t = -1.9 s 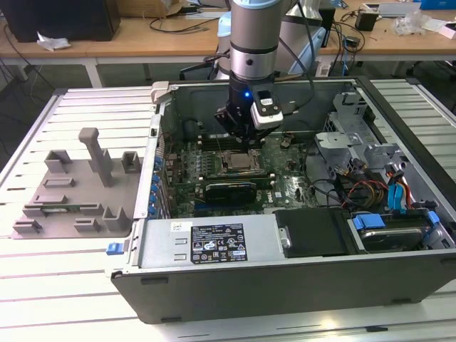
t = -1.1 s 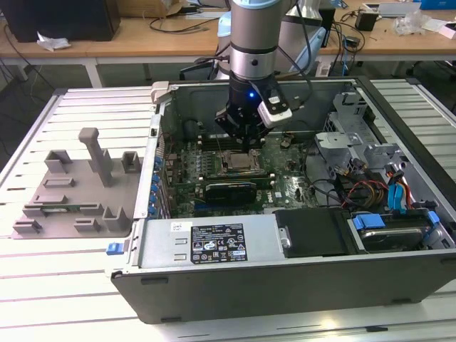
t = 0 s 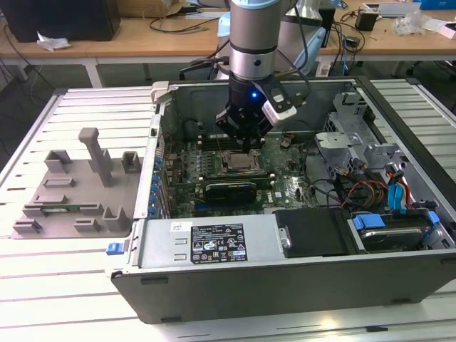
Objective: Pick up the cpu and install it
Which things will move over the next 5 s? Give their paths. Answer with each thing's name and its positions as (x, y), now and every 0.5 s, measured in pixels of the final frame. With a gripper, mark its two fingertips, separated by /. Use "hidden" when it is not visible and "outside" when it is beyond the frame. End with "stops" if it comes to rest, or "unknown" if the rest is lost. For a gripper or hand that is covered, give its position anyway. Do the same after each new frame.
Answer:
gripper: (246, 152)/(245, 152) (246, 154)/(246, 154) (242, 156)/(242, 156) (239, 157)/(239, 157) (234, 158)/(234, 158) (231, 159)/(231, 159) (229, 161)/(229, 161) (228, 162)/(228, 162) (228, 163)/(228, 163) (228, 160)/(228, 160) (228, 156)/(228, 156)

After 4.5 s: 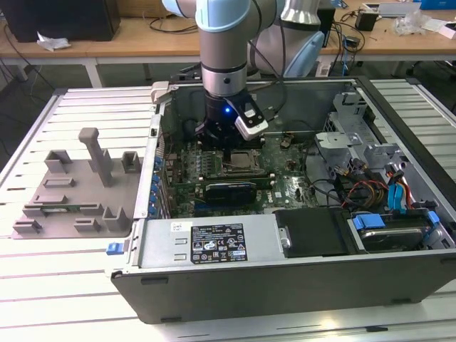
gripper: (228, 160)/(228, 160) (228, 156)/(228, 156) (228, 154)/(228, 154) (229, 153)/(229, 153) (238, 153)/(237, 153) (244, 152)/(244, 152) (245, 147)/(245, 147) (245, 147)/(244, 147) stops

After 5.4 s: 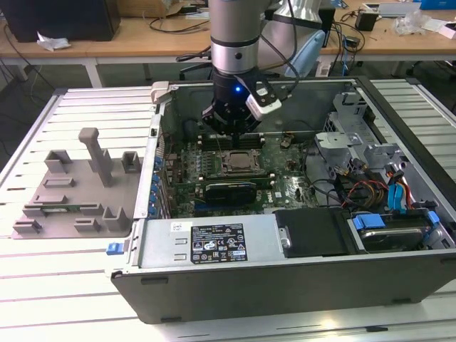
gripper: (236, 147)/(236, 147) (228, 148)/(228, 148) (217, 148)/(217, 148) (212, 148)/(212, 148) (210, 148)/(209, 148) (210, 147)/(209, 147) (209, 142)/(209, 142) (209, 137)/(209, 137) (209, 132)/(209, 132) (211, 131)/(211, 131) (221, 131)/(221, 131)

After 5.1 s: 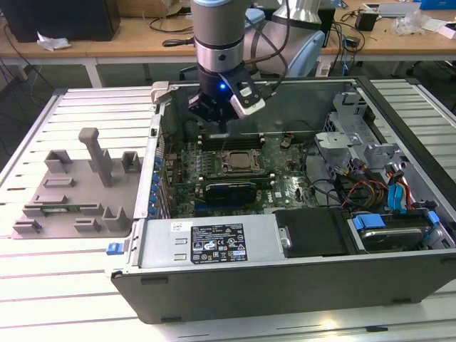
metal CPU socket lever: (224, 142) (227, 142) (229, 143) (231, 144) (234, 144) (235, 145) stops
gripper: (225, 130)/(224, 130) (229, 130)/(228, 130) (229, 131)/(229, 131) (230, 134)/(230, 134) (231, 137)/(230, 137) (232, 142)/(232, 142) (234, 144)/(234, 145) (235, 143)/(234, 143) (240, 143)/(240, 143) stops

